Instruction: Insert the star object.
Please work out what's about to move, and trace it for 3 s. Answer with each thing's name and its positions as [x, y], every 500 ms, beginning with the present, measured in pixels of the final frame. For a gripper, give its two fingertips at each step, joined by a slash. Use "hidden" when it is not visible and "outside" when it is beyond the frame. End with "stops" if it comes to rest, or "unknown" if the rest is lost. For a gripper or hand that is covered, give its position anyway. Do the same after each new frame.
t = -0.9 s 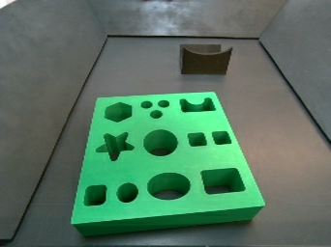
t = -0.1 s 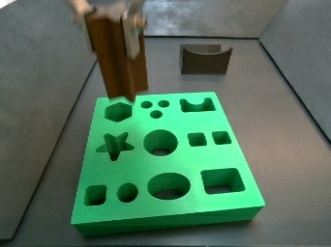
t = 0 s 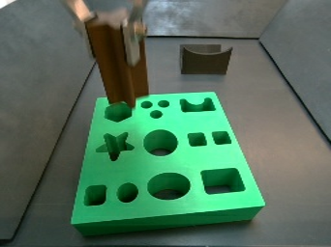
brown star peg: [120, 61] [124, 107] [115, 120] [114, 122] [115, 123] [110, 125] [99, 129]
green shape-sorter board: [163, 159] [163, 159] [163, 159] [163, 159] [163, 159] [160, 159] [151, 160]
robot gripper: [95, 58]/[133, 65] [102, 107]/[136, 115] [92, 118]/[119, 127] [92, 120]/[119, 129] [92, 122]/[118, 131] [88, 124]/[114, 134] [77, 129]/[101, 138]

